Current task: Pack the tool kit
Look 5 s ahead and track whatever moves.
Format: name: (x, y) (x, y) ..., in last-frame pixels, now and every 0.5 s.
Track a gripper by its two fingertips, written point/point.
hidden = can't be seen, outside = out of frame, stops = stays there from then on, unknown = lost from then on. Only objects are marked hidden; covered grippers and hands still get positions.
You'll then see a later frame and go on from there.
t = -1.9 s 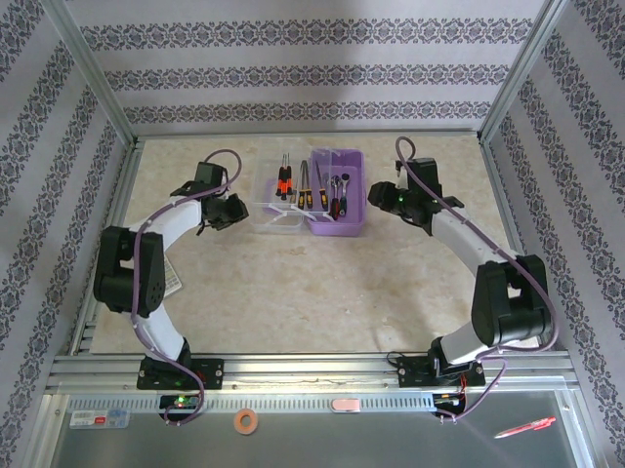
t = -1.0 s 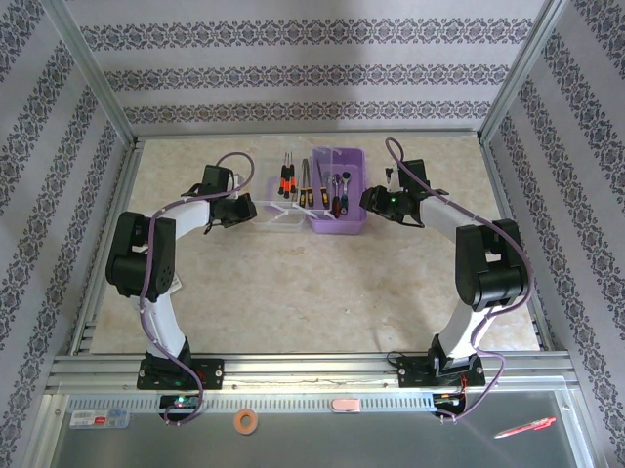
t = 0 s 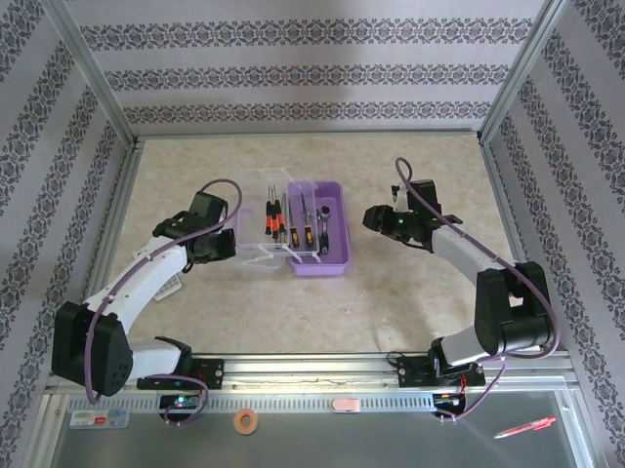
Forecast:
purple toolbox with clear lid: (293, 225) (292, 232) (292, 237) (296, 237) (299, 237) (302, 237) (302, 242) stops
robot's left gripper: (226, 249)/(227, 249) (224, 248)/(225, 248) (223, 247)/(223, 247) (238, 238)/(239, 239) (294, 245)/(300, 247) (310, 253)/(317, 256) (312, 250)/(323, 255) (258, 216)/(296, 220) (271, 214)/(305, 223) (273, 226)/(303, 234) (277, 229)/(302, 234)
robot's right gripper: (365, 220)/(377, 225) (354, 245)/(366, 249) (341, 250)/(352, 255) (338, 252)/(350, 257) (335, 257)/(347, 262) (335, 261)/(348, 265) (343, 254)/(355, 258) (356, 247)/(374, 253) (360, 248)/(378, 254) (354, 247)/(371, 253) (350, 239)/(366, 247)

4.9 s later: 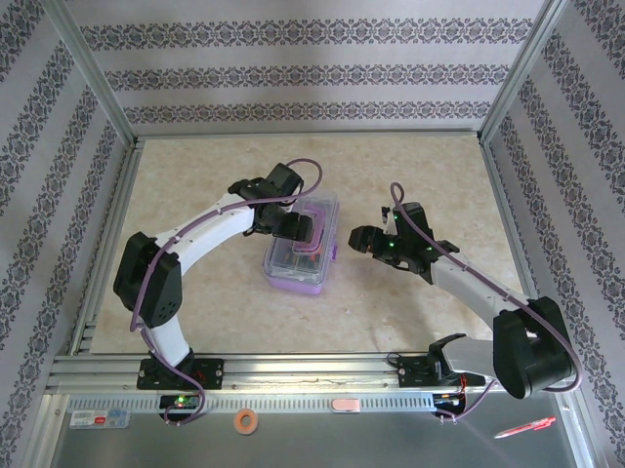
purple toolbox with clear lid: (302, 243) (299, 240) (295, 231) (292, 228) stops
robot's left gripper: (276, 229)/(303, 235) (273, 229)/(297, 231) (267, 223)/(289, 223) (264, 222)/(285, 220) stops
robot's right gripper: (351, 239)/(367, 247) (338, 237)/(353, 248) (334, 231)/(346, 243) (331, 228)/(341, 241) (325, 218)/(333, 231) (323, 218)/(330, 230) (324, 217)/(329, 229) (329, 212)/(333, 224) (319, 213)/(323, 222) stops

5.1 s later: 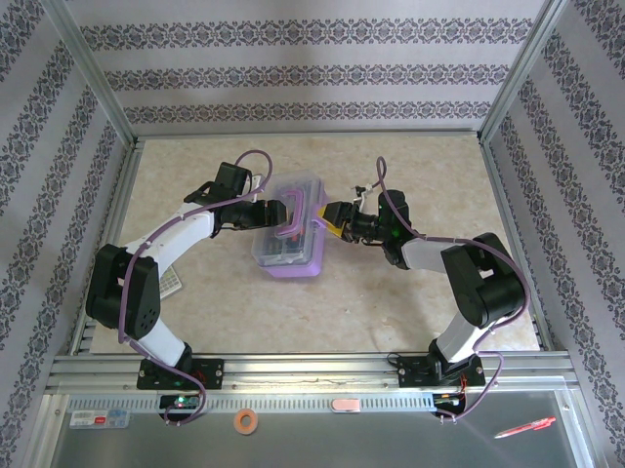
robot's right gripper: (318, 213)/(324, 222) (321, 213)/(326, 221) (321, 214)/(326, 221) (322, 218)/(328, 224) (322, 219)/(331, 225) (321, 221)/(332, 227) (321, 221)/(332, 226) (332, 216)/(340, 221) (325, 224)/(331, 230) (321, 223)/(328, 229) (345, 214)/(352, 220)

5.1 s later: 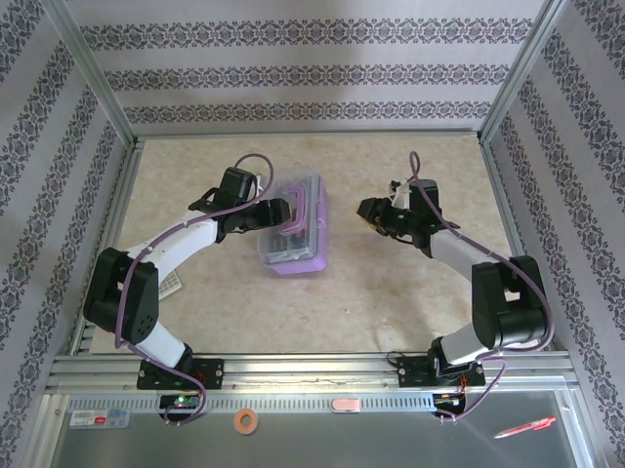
purple toolbox with clear lid: (294, 222) (303, 221) (318, 214) stops
robot's left gripper: (266, 219)/(286, 215) (277, 217)/(300, 213) (295, 207)/(320, 206) (294, 202)/(326, 202) (239, 209)/(276, 209) (198, 234)/(237, 229) (197, 237)/(235, 240) (183, 228)/(221, 229) (188, 231)/(223, 233) (188, 227)/(223, 229) (180, 213)/(214, 212)
robot's right gripper: (354, 210)/(361, 217) (366, 222)/(372, 229) (369, 220)/(374, 227) (369, 220)/(374, 226) (371, 209)/(381, 225) (375, 206)/(392, 221) (377, 217)/(408, 208) (385, 225)/(418, 214) (389, 228)/(421, 220) (392, 225)/(425, 218) (397, 215)/(431, 212)

